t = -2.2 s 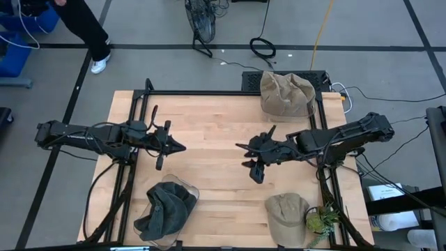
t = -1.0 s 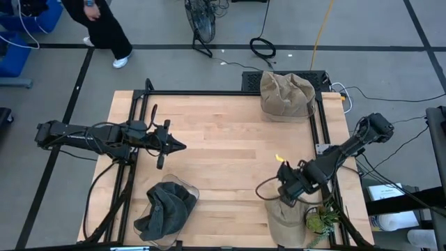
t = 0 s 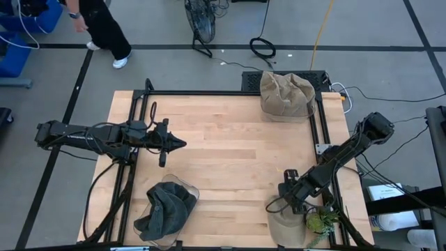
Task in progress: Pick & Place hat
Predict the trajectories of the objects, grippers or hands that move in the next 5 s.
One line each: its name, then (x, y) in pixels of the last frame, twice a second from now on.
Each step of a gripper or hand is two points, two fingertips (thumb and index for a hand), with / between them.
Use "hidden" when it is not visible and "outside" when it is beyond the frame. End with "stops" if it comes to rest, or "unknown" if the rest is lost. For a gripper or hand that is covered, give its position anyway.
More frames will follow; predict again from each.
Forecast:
beige baseball cap: (287, 219) (285, 221) (278, 213) (269, 184) (262, 150) (257, 116) (260, 90) (281, 88) stops
bystander's hand: (87, 28)/(83, 32) (64, 12)/(60, 15) (47, 2)/(44, 5) outside outside outside outside outside outside outside outside
robot's left gripper: (188, 144)/(188, 144) (188, 143)/(188, 143) (188, 143)/(188, 143) (188, 143)/(188, 143) (188, 137)/(188, 138) (185, 118)/(187, 121) (182, 107)/(185, 113) (179, 100)/(183, 106) (180, 98)/(183, 104) (214, 100)/(216, 107) (253, 101)/(255, 109)
robot's right gripper: (287, 201)/(286, 194) (282, 200)/(282, 198) (275, 192)/(275, 191) (271, 162)/(271, 162) (266, 137)/(266, 136) (267, 102)/(267, 101) (268, 76)/(269, 76) (285, 74)/(286, 73) (288, 75)/(289, 74) (284, 77)/(285, 76) (283, 79)/(284, 78)

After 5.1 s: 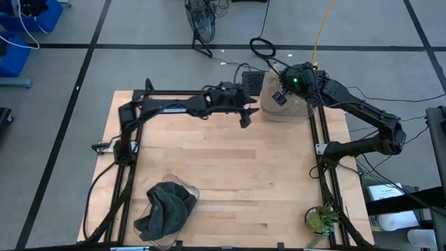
robot's left gripper: (256, 101)/(258, 108) (267, 98)/(269, 105) (264, 95)/(267, 101) (266, 94)/(268, 101) (263, 98)/(265, 104) (262, 100)/(264, 107) (251, 93)/(252, 101) (223, 83)/(226, 91) (204, 102)/(207, 108) (187, 123)/(187, 123) (180, 141)/(180, 141)
robot's right gripper: (283, 79)/(284, 78) (285, 78)/(286, 77) (282, 76)/(283, 75) (283, 79)/(284, 78) (274, 89)/(275, 88) (277, 85)/(278, 85) (277, 95)/(277, 95) (279, 94)/(283, 92) (287, 86)/(297, 80) (277, 103)/(278, 101) (256, 131)/(256, 131)

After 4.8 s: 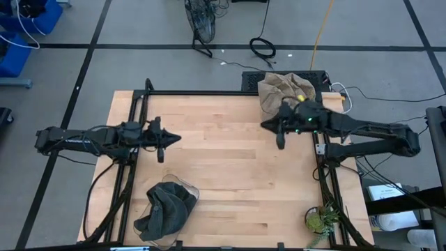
robot's left gripper: (182, 137)/(182, 137) (179, 146)/(179, 146) (177, 147)/(177, 147) (174, 147)/(174, 147) stops
robot's right gripper: (260, 123)/(261, 123) (252, 129)/(252, 129) (252, 124)/(252, 124) (252, 126)/(252, 125) (260, 140)/(260, 140) (273, 150)/(273, 150) (279, 154)/(279, 154) (279, 154)/(279, 154) (281, 149)/(281, 149) stops

